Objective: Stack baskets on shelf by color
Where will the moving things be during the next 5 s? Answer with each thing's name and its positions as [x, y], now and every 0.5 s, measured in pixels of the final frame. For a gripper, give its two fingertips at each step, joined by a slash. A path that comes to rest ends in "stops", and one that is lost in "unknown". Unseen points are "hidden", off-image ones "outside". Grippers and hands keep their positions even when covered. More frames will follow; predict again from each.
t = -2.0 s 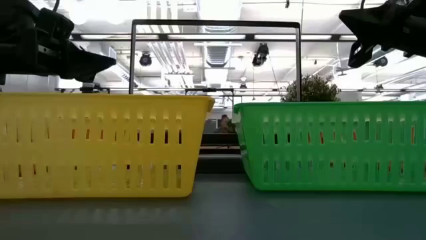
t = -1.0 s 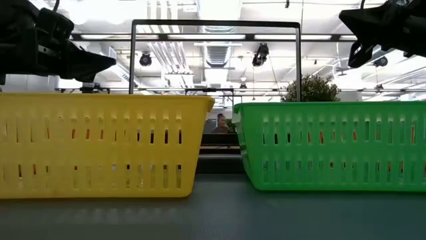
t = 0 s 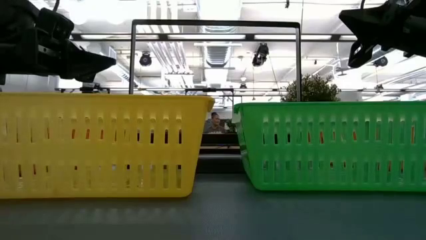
robot's left gripper: [114, 70]/[114, 70] [114, 70]/[114, 70] [115, 67]/[115, 67] [110, 15]/[110, 15] [109, 12]/[109, 12] [114, 20]/[114, 20] [114, 18]/[114, 18] [114, 18]/[114, 18] [117, 24]/[117, 24] [121, 31]/[121, 31] [118, 24]/[118, 24]
robot's right gripper: [332, 29]/[332, 29] [332, 29]/[332, 29] [332, 28]/[332, 28] [332, 28]/[332, 28] [328, 33]/[328, 33] [315, 32]/[315, 32] [288, 24]/[288, 24] [248, 10]/[248, 11] [247, 47]/[247, 47] [307, 51]/[307, 51] [286, 81]/[291, 83]

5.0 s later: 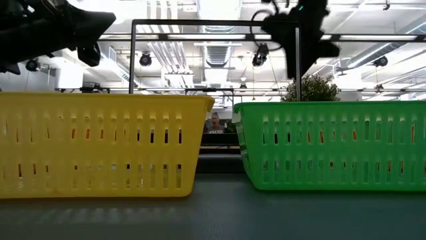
green plastic basket: hidden hidden hidden hidden hidden hidden hidden hidden [212, 99] [211, 109] [210, 123]
robot's right gripper: [286, 81]/[291, 83] [264, 106]/[271, 107] [267, 120]/[273, 120] [265, 126]/[271, 125] [267, 136]/[272, 134] [269, 140]/[272, 139] [269, 132]/[269, 131] [256, 109]/[256, 109] [223, 92]/[223, 92] [212, 108]/[212, 108] [210, 119]/[210, 119]

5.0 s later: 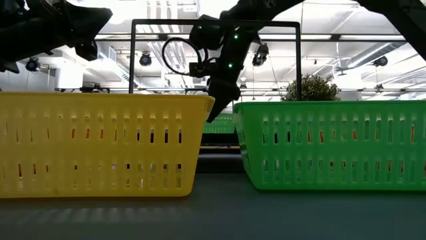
robot's left gripper: [116, 20]/[116, 20] [116, 20]/[116, 20] [116, 20]/[116, 20] [116, 20]/[116, 20] [116, 19]/[116, 19] [116, 19]/[116, 19] [116, 19]/[116, 19] [115, 14]/[115, 14] [123, 1]/[123, 1] [152, 19]/[152, 19] [59, 93]/[59, 93]
robot's right gripper: [210, 119]/[210, 119] [208, 119]/[208, 119] [204, 105]/[205, 104] [194, 107]/[194, 107] [192, 116]/[192, 116] [199, 118]/[199, 118] [210, 56]/[210, 56] [253, 30]/[253, 30] [276, 22]/[276, 22] [284, 22]/[284, 22] [286, 24]/[286, 24]

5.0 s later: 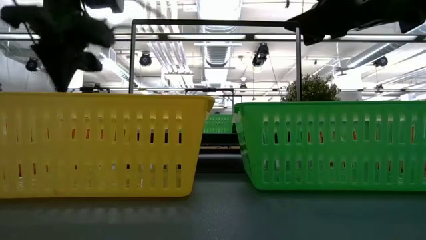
orange plastic basket: hidden hidden hidden hidden hidden hidden [109, 95] [149, 74] [163, 98] [175, 115] [177, 119]
robot's left gripper: [59, 93]/[59, 93] [47, 105]/[43, 104] [52, 118]/[35, 117] [54, 135]/[38, 136] [52, 136]/[44, 136] [54, 126]/[54, 126] [101, 70]/[101, 70] [138, 68]/[138, 68] [147, 97]/[147, 97] [163, 98]/[161, 99] [115, 87]/[113, 86]
robot's right gripper: [286, 24]/[286, 24] [288, 27]/[288, 27] [289, 30]/[289, 30] [289, 30]/[289, 30] [289, 30]/[289, 30] [289, 30]/[289, 30] [289, 31]/[289, 31] [289, 33]/[289, 33] [289, 32]/[289, 32] [289, 27]/[289, 28] [289, 27]/[289, 27]

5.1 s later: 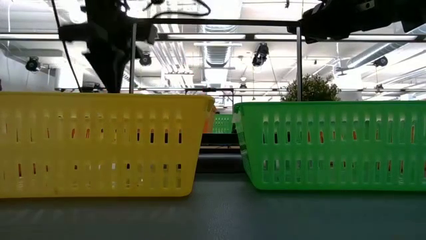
orange plastic basket: [177, 119] [205, 119] [206, 119] stops
robot's left gripper: [117, 96]/[116, 96] [148, 106]/[148, 106] [153, 113]/[153, 113] [159, 105]/[159, 105] [162, 98]/[162, 98] [159, 111]/[159, 111] [157, 106]/[157, 106] [161, 109]/[161, 109] [159, 114]/[159, 114] [165, 113]/[165, 113] [166, 113]/[166, 113]
robot's right gripper: [289, 27]/[289, 27] [289, 26]/[289, 26] [289, 26]/[289, 26] [289, 27]/[289, 27] [290, 36]/[290, 36] [290, 36]/[290, 36] [292, 61]/[292, 61] [291, 65]/[291, 65] [275, 96]/[275, 96] [259, 111]/[259, 111] [252, 108]/[252, 108]

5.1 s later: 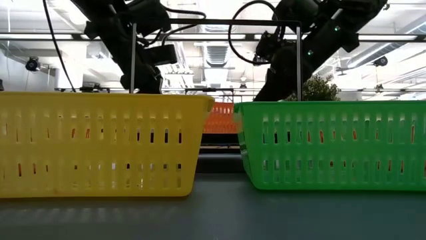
robot's left gripper: [166, 113]/[166, 113] [166, 113]/[166, 113] [167, 112]/[167, 112] [151, 99]/[151, 99] [156, 103]/[156, 103] [160, 107]/[160, 107] [159, 108]/[159, 108] [160, 107]/[160, 107] [160, 107]/[160, 107] [160, 107]/[160, 107] [131, 82]/[131, 82]
robot's right gripper: [252, 107]/[252, 107] [252, 107]/[252, 107] [251, 107]/[251, 107] [269, 96]/[269, 96] [263, 110]/[263, 110] [247, 109]/[247, 109] [243, 106]/[243, 106] [242, 97]/[242, 97] [243, 92]/[243, 92] [244, 94]/[244, 94] [261, 61]/[261, 61]

